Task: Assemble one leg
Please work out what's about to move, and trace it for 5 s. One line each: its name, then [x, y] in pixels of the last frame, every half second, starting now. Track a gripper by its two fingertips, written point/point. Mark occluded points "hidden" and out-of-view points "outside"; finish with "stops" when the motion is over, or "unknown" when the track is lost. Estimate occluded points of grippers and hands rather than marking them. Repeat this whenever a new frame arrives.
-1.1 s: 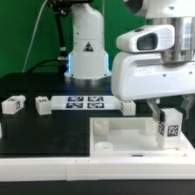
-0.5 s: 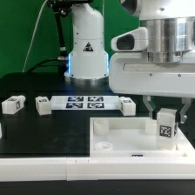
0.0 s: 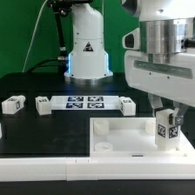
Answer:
gripper: [162, 118]/[174, 123] [154, 116]/[183, 124] [151, 119]/[190, 121] [151, 122]/[185, 118] [161, 120]/[177, 119] [159, 120]/[176, 120] [162, 118]/[176, 122] [162, 117]/[176, 123] [152, 117]/[187, 123] [152, 119]/[191, 120] [151, 122]/[185, 117]

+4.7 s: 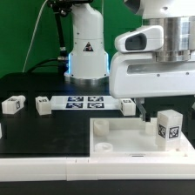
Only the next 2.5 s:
white tagged table leg: [169, 131] [169, 131] [167, 131] [165, 130] [158, 130] [151, 130]
white square tabletop: [137, 140] [137, 140] [136, 139] [134, 139] [128, 137] [122, 136]
gripper: [150, 120]/[189, 119] [154, 122]/[181, 118] [160, 121]/[176, 119] [157, 119]/[174, 120] [142, 116]/[156, 121] [132, 113]/[160, 124]

